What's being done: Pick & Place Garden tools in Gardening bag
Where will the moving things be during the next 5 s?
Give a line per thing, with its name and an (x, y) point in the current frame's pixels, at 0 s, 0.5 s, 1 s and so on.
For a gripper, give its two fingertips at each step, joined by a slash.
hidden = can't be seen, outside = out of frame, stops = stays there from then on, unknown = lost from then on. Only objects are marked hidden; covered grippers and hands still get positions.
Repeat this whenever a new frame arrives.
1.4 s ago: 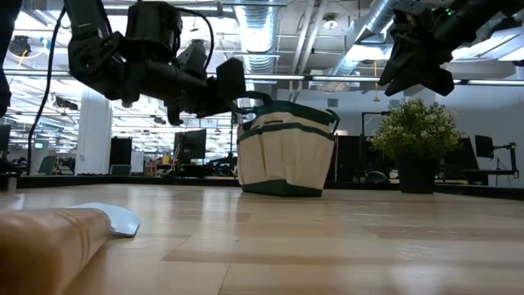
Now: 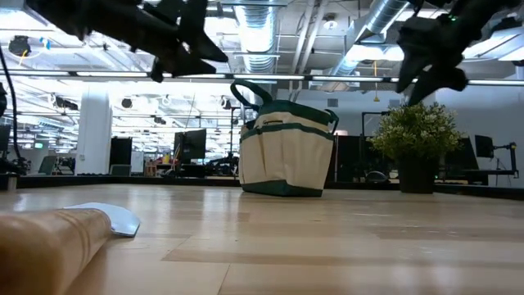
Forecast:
left gripper: (228, 60)/(216, 70) (214, 38)/(204, 46) (199, 17)/(192, 22) (187, 0)/(182, 2) stops

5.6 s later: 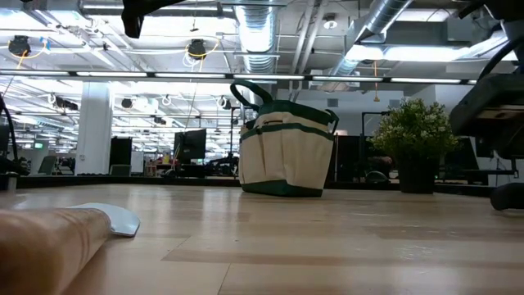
left gripper: (187, 0)/(182, 2) (187, 0)/(182, 2) (219, 10)/(213, 14) outside outside outside outside outside outside outside outside

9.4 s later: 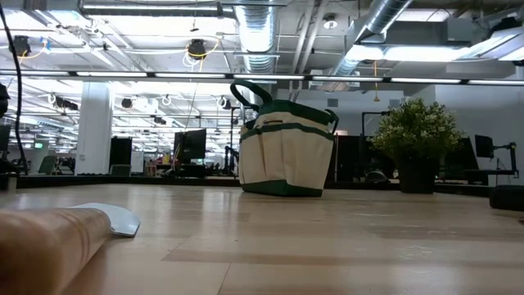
green-handled pruning shears: hidden hidden hidden hidden (350, 8) (309, 34) (318, 45) (313, 62) (308, 78) (306, 86) (305, 94)
right gripper: outside outside outside outside outside (294, 9)/(301, 16) (306, 20)/(312, 27) (302, 39)/(309, 45) (297, 56)/(303, 61) (294, 66)/(300, 71) (292, 75)/(299, 80)

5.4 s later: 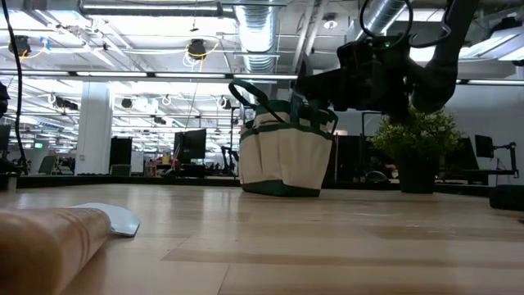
green-handled pruning shears: (304, 102) (301, 108) (297, 114) (297, 117) (297, 119) (298, 120) (299, 129) stops
right gripper: (291, 84)/(297, 89) (289, 71)/(294, 76) (287, 58)/(290, 62) (270, 65)/(272, 68) (275, 72)/(278, 76) (281, 80)/(283, 84) (281, 90)/(283, 93) (300, 82)/(298, 91) (373, 81)/(369, 90) (484, 121)/(488, 121) outside

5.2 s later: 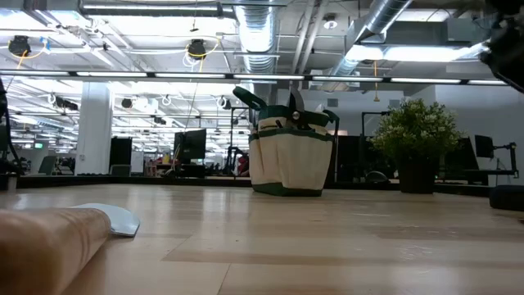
wooden-handled trowel: (522, 220) (521, 220) (517, 218) (513, 212) (435, 84) (376, 7) hidden hidden hidden hidden (355, 2)
right gripper: outside outside outside (521, 204)/(522, 208) (408, 78)/(431, 79) outside outside outside outside outside outside

